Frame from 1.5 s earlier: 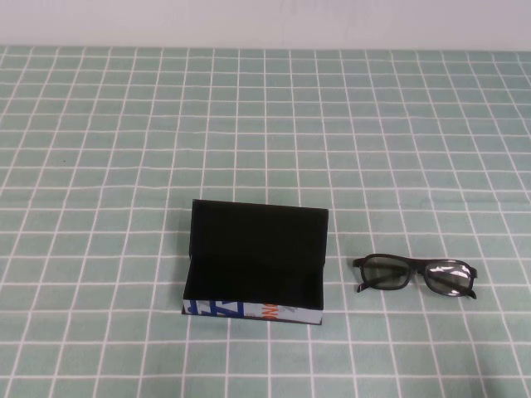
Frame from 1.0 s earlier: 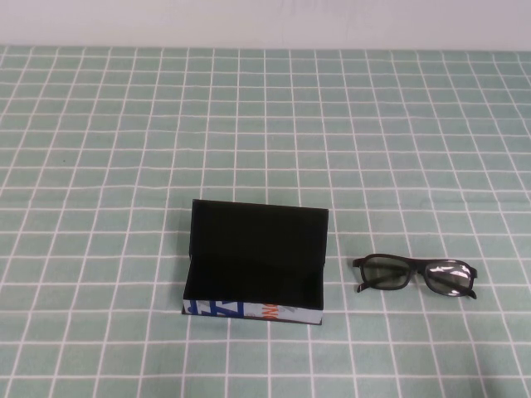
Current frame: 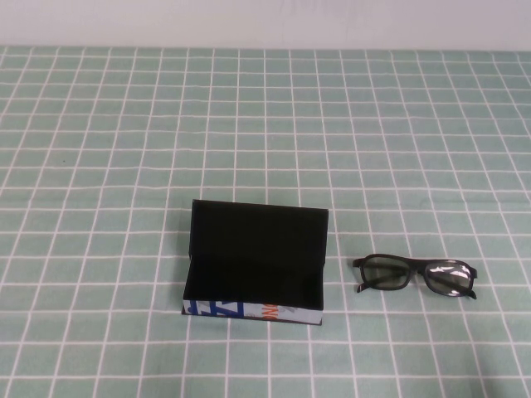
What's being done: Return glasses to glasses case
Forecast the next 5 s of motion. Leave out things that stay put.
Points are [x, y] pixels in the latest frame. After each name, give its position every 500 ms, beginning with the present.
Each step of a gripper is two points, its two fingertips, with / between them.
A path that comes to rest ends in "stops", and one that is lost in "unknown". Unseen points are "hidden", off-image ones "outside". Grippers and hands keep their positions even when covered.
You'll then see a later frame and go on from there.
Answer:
robot's left gripper: outside outside outside outside outside outside outside [23, 253]/[23, 253] [23, 289]/[23, 289] [23, 292]/[23, 292] [23, 294]/[23, 294]
robot's right gripper: outside outside outside outside outside outside outside [472, 159]/[472, 159] [416, 234]/[424, 218] [399, 262]/[409, 245] [396, 273]/[404, 259]

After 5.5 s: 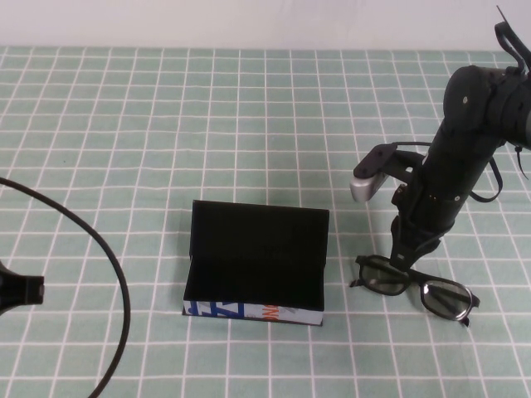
black-framed glasses: [415, 288] [410, 287] [409, 287] [409, 287] [409, 287] [409, 287] [392, 258] [370, 187] [282, 232] [259, 260] [257, 268]
robot's right gripper: [399, 266]/[399, 266] [392, 258]/[392, 257] [392, 233]/[397, 226] [402, 279]/[412, 266] [400, 282]/[410, 269] [395, 289]/[405, 277] [388, 261]/[389, 259] [364, 181]/[365, 180] [279, 226]/[279, 225] [248, 255]/[249, 254] [248, 265]/[248, 262]

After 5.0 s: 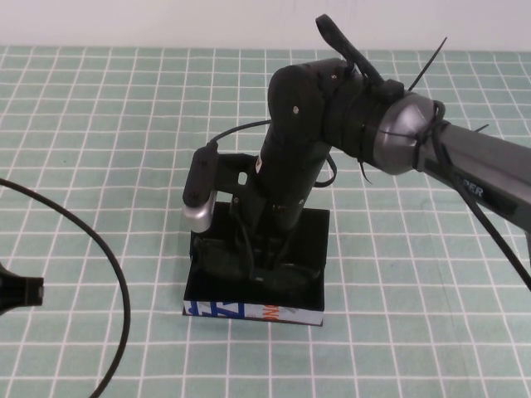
black-framed glasses: [257, 268] [257, 285] [257, 285] [257, 285] [257, 285] [257, 285] [257, 285] [257, 285] [257, 285] hidden hidden
black glasses case with printed side: [256, 262] [256, 262] [256, 262] [256, 263] [256, 265] [256, 266] [256, 269] [255, 281] [254, 289] stops
robot's left gripper: [20, 295]/[20, 295] [22, 295]/[22, 295] [151, 302]/[151, 302] [219, 318]/[219, 318] [222, 309]/[222, 309] [223, 307]/[223, 307] [224, 328]/[224, 328] [227, 327]/[227, 327] [227, 327]/[227, 327] [230, 331]/[230, 331] [257, 216]/[257, 216]
robot's right gripper: [248, 265]/[248, 262] [249, 265]/[251, 253] [262, 200]/[263, 200] [292, 129]/[293, 129] [285, 177]/[285, 177] [284, 206]/[284, 206] [282, 209]/[282, 209] [269, 226]/[269, 226] [239, 264]/[239, 264] [247, 268]/[247, 268] [296, 95]/[297, 95]

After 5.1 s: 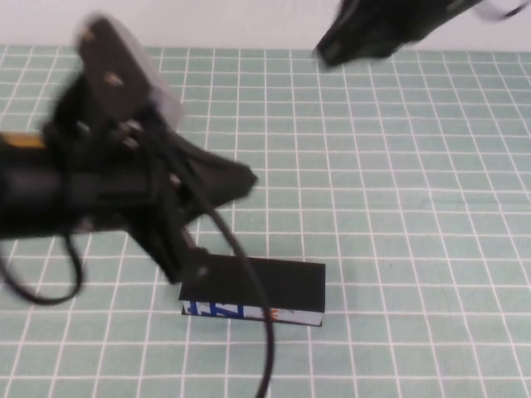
robot's left gripper: [246, 182]/[246, 182] [115, 218]/[115, 218] [4, 164]/[4, 164] outside outside outside outside outside stops
robot's right gripper: [328, 56]/[328, 56] outside outside outside outside outside outside outside outside outside outside

